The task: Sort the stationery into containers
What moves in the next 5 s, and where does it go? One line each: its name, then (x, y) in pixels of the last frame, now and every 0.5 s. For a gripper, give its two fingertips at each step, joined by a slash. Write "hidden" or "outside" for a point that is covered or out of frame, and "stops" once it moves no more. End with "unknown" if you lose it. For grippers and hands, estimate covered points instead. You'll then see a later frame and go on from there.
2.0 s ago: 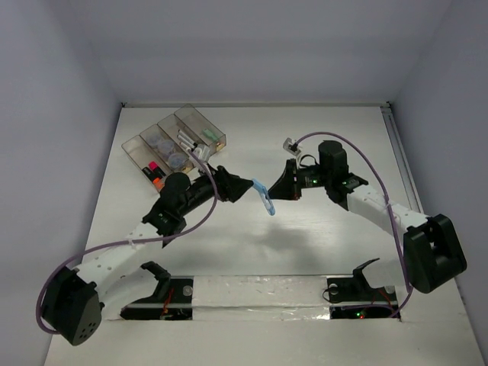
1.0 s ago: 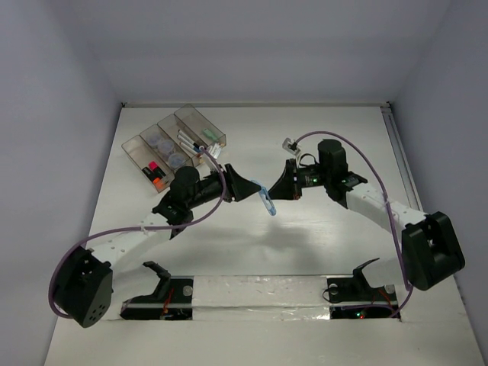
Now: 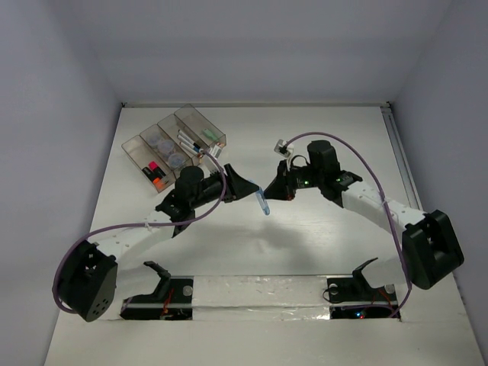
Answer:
blue correction tape pen: (261, 197) (262, 198) (262, 199) (259, 196) (254, 185) (250, 177) (250, 175) (250, 176) (249, 177) (252, 180) (254, 185)
robot's left gripper: (252, 187)/(258, 186) (249, 186)/(256, 184) (251, 185)/(256, 183) (253, 183)/(256, 182) (241, 174)/(243, 173) (236, 167)/(238, 165) (234, 166)/(237, 164) (235, 167)/(238, 165) (235, 166)/(237, 164) (238, 169)/(241, 168) (242, 174)/(244, 173)
robot's right gripper: (262, 196)/(262, 195) (263, 196)/(264, 196) (263, 197)/(264, 196) (262, 198)/(263, 197) (262, 197)/(270, 186) (254, 195)/(268, 181) (261, 188)/(273, 177) (258, 187)/(265, 180) (259, 186)/(261, 183) (261, 189)/(263, 186) (262, 192)/(264, 189)

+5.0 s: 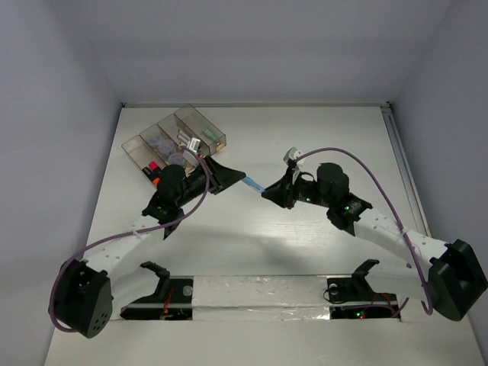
blue correction tape pen: (254, 185) (256, 185) (259, 181) (261, 180) (262, 179) (262, 180) (259, 182) (257, 184) (257, 186) stops
robot's left gripper: (242, 174)/(244, 173) (249, 174)/(251, 173) (250, 170)/(253, 169) (252, 168)/(255, 167) (254, 169)/(256, 167) (253, 169)/(255, 167) (249, 165)/(251, 164) (245, 172)/(248, 171) (242, 178)/(243, 178) (245, 178)/(248, 177) (247, 177)/(249, 177)
robot's right gripper: (262, 192)/(264, 189) (262, 195)/(263, 193) (265, 190)/(267, 188) (266, 188)/(268, 186) (267, 187)/(269, 185) (274, 173)/(277, 171) (267, 167)/(269, 165) (267, 183)/(269, 180) (267, 191)/(268, 187) stops

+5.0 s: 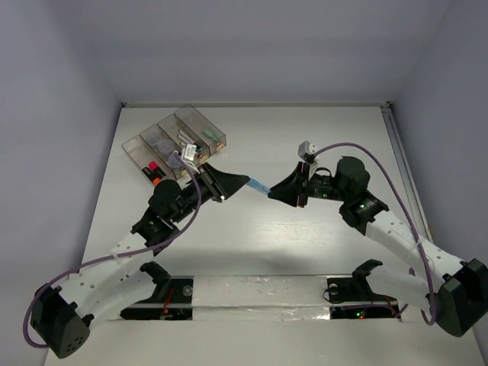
blue correction tape pen: (259, 188) (259, 185) (254, 179) (260, 175) (262, 172) (260, 176) (260, 184) (259, 193) (258, 201) (259, 202) (255, 187)
robot's left gripper: (246, 177)/(248, 177) (252, 172)/(254, 171) (246, 171)/(248, 171) (252, 173)/(255, 174) (254, 163)/(258, 165) (246, 177)/(258, 182) (221, 184)/(232, 194) (241, 192)/(248, 198) (247, 191)/(250, 196) (250, 194)/(251, 196) (251, 177)/(252, 180)
robot's right gripper: (268, 191)/(268, 188) (264, 194)/(265, 191) (262, 187)/(263, 184) (271, 183)/(272, 181) (271, 177)/(273, 174) (271, 179)/(272, 176) (269, 195)/(269, 193) (271, 205)/(270, 202) (269, 205)/(268, 203) (269, 206)/(268, 203) (262, 191)/(262, 190)

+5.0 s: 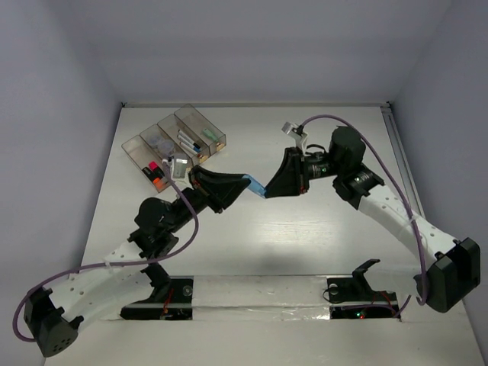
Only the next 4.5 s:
blue correction tape pen: (255, 187) (254, 187) (254, 191) (249, 185) (242, 172) hidden hidden hidden hidden (201, 140)
robot's left gripper: (250, 177)/(252, 180) (256, 187)/(257, 189) (261, 195)/(263, 197) (253, 199)/(255, 201) (243, 180)/(245, 181) (223, 137)/(226, 135) (205, 125)/(207, 123) (205, 130)/(207, 127) (196, 134)/(211, 116) (203, 96)/(225, 88)
robot's right gripper: (262, 191)/(262, 189) (261, 161)/(261, 159) (260, 171)/(260, 169) (246, 179)/(247, 178) (248, 184)/(260, 172) (275, 190)/(291, 182) (277, 202)/(293, 196) (278, 201)/(295, 195) (283, 195)/(301, 187) (307, 173)/(330, 168)

